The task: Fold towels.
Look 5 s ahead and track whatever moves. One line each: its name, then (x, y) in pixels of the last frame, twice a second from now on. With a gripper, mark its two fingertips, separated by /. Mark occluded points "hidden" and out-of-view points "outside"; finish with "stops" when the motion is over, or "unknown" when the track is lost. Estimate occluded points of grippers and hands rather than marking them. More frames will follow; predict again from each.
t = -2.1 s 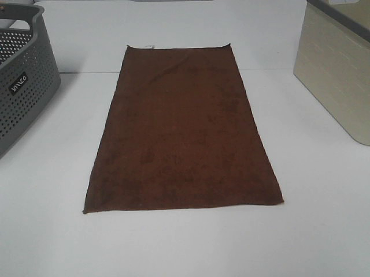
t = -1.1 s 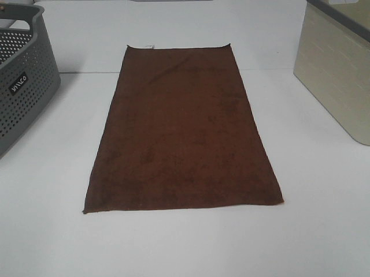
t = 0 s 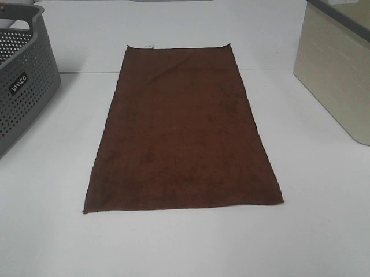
left gripper: outside outside outside outside outside (14, 158)/(0, 176) (52, 171)/(22, 188) (88, 176)/(56, 192) (111, 174)/(84, 187) (111, 176)/(100, 183) (97, 184)/(95, 187)
right gripper: outside outside outside outside outside (353, 171)/(369, 182) (312, 169)/(348, 180) (276, 164)/(312, 176) (255, 168)/(287, 179) (244, 173)/(261, 180) (259, 185)/(261, 188)

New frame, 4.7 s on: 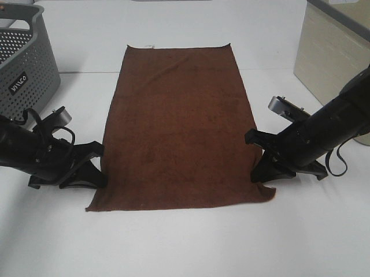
brown towel: (181, 132) (181, 142) (178, 184) (179, 165) (179, 143) (178, 119) (179, 107) (179, 111) stops
left gripper: (106, 181)/(105, 185) (87, 190)/(86, 194) (54, 260)/(52, 268) (65, 215)/(62, 222) (89, 148)/(87, 153) (111, 85)/(108, 89) (121, 56)/(117, 61) (130, 61)/(116, 68) (139, 67)/(110, 76) (132, 76)/(102, 89) (125, 99)/(95, 113)
right gripper: (252, 176)/(254, 179) (265, 196)/(268, 199) (290, 256)/(293, 263) (281, 209)/(284, 214) (256, 140)/(259, 145) (238, 83)/(241, 86) (233, 65)/(237, 68) (229, 74)/(241, 77) (225, 74)/(258, 79) (229, 78)/(264, 87) (232, 98)/(264, 107)

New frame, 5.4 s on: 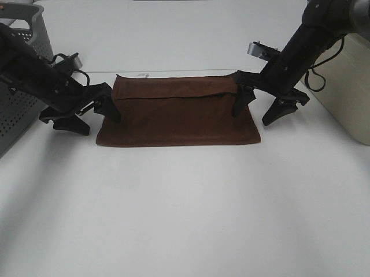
brown towel: (179, 111) (178, 118) (177, 125) (175, 133) (171, 145) (171, 126) (170, 126) (169, 126) (168, 126) (157, 119) (142, 109)
left gripper: (120, 118)/(88, 132) (114, 129)/(93, 138) (108, 139)/(98, 145) (100, 150)/(98, 153) (90, 161)/(87, 164) (102, 111)/(99, 115) (108, 110)/(93, 117) (113, 112)/(83, 123) (107, 120)/(96, 126) (100, 100)/(96, 104) (94, 69)/(90, 73)
right gripper: (234, 114)/(264, 123) (241, 125)/(261, 131) (248, 135)/(257, 140) (253, 145)/(256, 148) (256, 154)/(260, 156) (243, 112)/(247, 115) (234, 112)/(250, 118) (230, 101)/(262, 109) (230, 98)/(265, 107) (229, 94)/(264, 104) (227, 88)/(263, 100)

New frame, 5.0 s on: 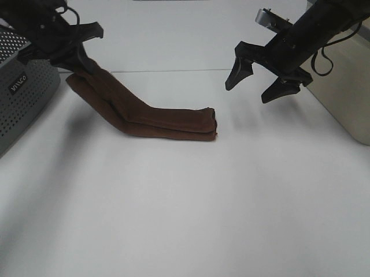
brown towel: (142, 109) (167, 115) (172, 119) (172, 119) (173, 119) (177, 121) (180, 122) stops
left gripper: (94, 69)/(90, 73) (165, 79)/(160, 82) (209, 71)/(186, 84) (163, 47)/(138, 58) (134, 51)/(108, 59) (121, 42)/(94, 48) (104, 26)/(73, 29) (83, 2)/(49, 3) outside outside outside
right gripper: (227, 88)/(263, 100) (232, 63)/(270, 76) (231, 60)/(268, 74) (194, 59)/(227, 81) (155, 76)/(184, 100) (177, 82)/(211, 101) (205, 80)/(246, 94) (259, 76)/(309, 82) (312, 98)/(369, 95) outside outside

